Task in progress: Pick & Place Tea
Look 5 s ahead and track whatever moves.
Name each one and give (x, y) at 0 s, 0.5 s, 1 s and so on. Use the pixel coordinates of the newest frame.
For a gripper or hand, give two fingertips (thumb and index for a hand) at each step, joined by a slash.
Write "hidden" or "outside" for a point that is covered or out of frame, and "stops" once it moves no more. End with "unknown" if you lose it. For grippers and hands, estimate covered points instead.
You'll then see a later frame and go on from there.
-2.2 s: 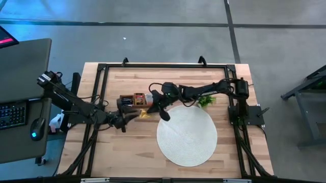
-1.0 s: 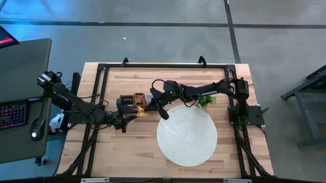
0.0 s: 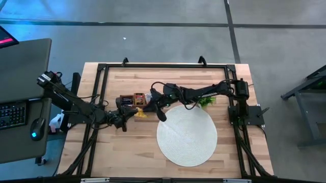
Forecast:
yellow tea packet: (140, 113) hidden hidden hidden (139, 100) hidden hidden (140, 100) stops
robot's left gripper: (138, 112)/(138, 112) (137, 105)/(137, 105) (138, 95)/(138, 95) (137, 99)/(137, 99) (135, 94)/(135, 94) (136, 96)/(136, 96) (141, 93)/(141, 97) (129, 89)/(131, 93) (124, 89)/(125, 92) (124, 90)/(124, 94) (128, 93)/(128, 96)
robot's right gripper: (143, 111)/(143, 110) (148, 103)/(147, 97) (164, 115)/(164, 110) (165, 121)/(165, 116) (166, 121)/(165, 116) (166, 120)/(165, 116) (165, 120)/(165, 115) (170, 113)/(170, 108) (192, 106)/(191, 101) (211, 105)/(210, 100) (207, 108)/(206, 102)

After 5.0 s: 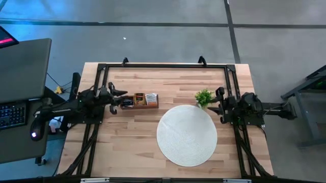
human hand: outside outside outside outside outside outside outside outside (20, 139)/(29, 132) (24, 134)/(32, 123) (25, 134)/(33, 123)

